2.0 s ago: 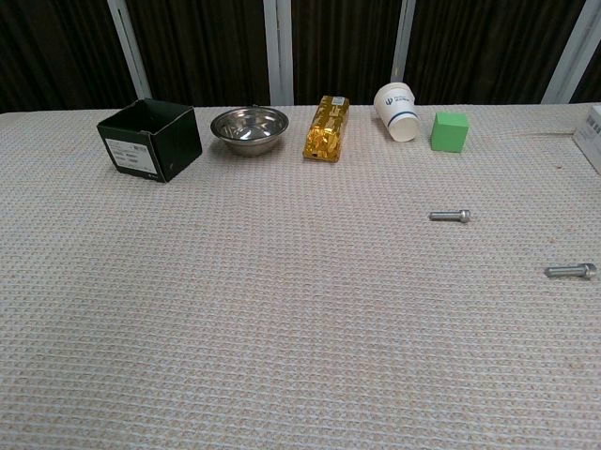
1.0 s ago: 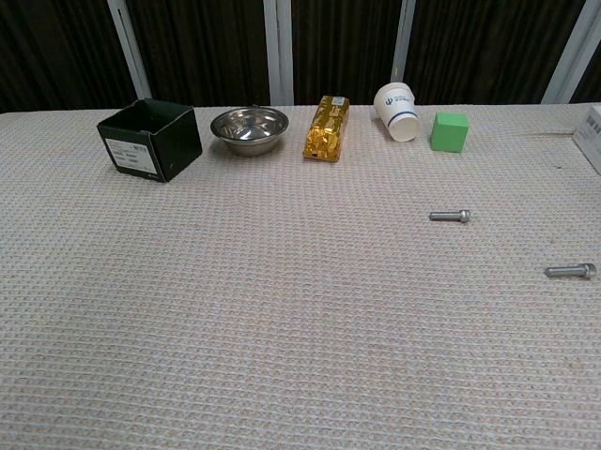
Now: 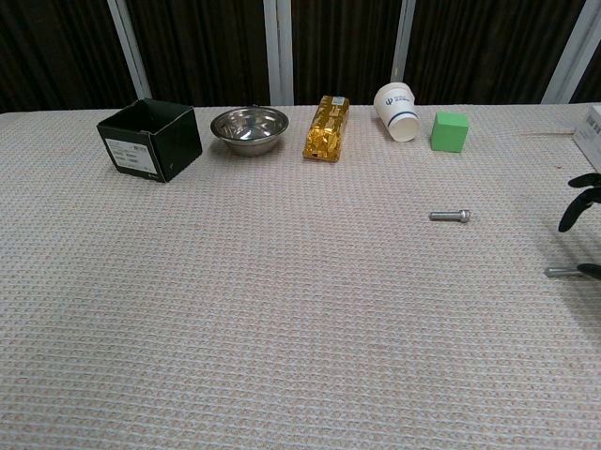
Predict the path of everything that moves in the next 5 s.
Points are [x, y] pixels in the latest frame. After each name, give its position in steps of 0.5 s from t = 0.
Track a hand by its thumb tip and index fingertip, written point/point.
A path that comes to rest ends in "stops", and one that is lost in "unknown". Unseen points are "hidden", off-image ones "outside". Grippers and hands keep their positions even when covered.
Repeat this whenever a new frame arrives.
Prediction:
silver bolt: [572, 271] [572, 271] [572, 271] [572, 271] [571, 270] [567, 270] [570, 254] [583, 243] [591, 246] [592, 255] [593, 253]
right hand: [579, 268]/[562, 230] [574, 278]/[563, 250] [559, 280]/[551, 257] [551, 281]/[549, 263] [553, 278]/[556, 264] [550, 275]/[553, 262] [561, 253]/[566, 239] [578, 239]/[584, 226] [587, 242]/[592, 230] [587, 249]/[593, 237] [593, 246]/[595, 235]

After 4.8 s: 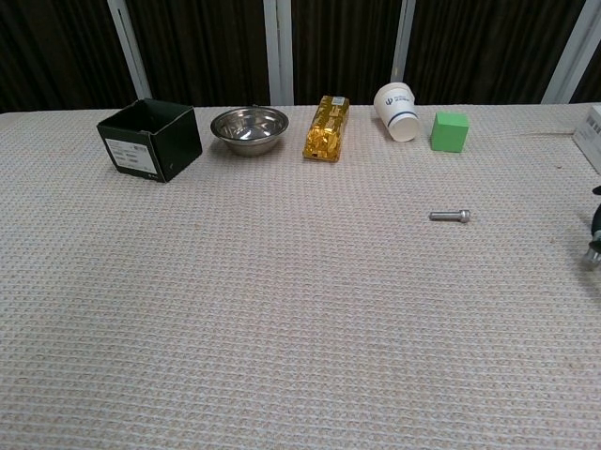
right hand: [591, 245]/[595, 233] [595, 248]/[594, 238] [595, 253]/[584, 232] [565, 233]/[546, 174] [481, 216]/[470, 162] [439, 209]/[436, 169] [435, 214]/[437, 188] [434, 220]/[437, 199] [435, 221]/[438, 205] [435, 221]/[437, 209] [436, 222]/[437, 211]

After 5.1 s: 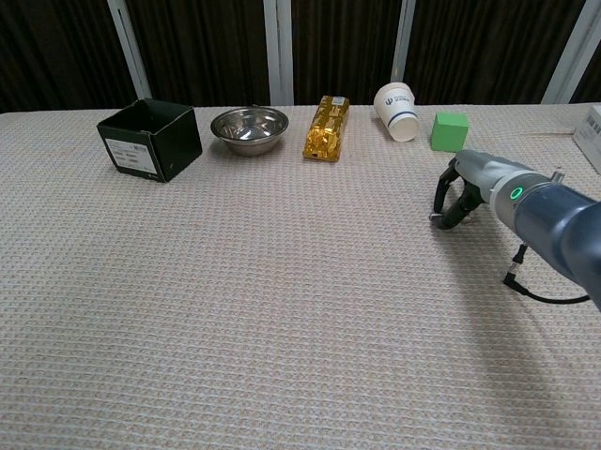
silver bolt: [451, 217] [451, 217] [451, 217] [445, 214] [436, 202] [433, 199] [432, 197] [433, 200] stops
right hand: [437, 222]/[437, 211] [437, 225]/[437, 214] [437, 225]/[437, 214] [429, 215]/[431, 204] [431, 199]/[433, 188] [433, 193]/[435, 182] [433, 190]/[436, 180] [434, 192]/[436, 182] [437, 196]/[437, 185] [437, 196]/[435, 185] [432, 182]/[430, 164]

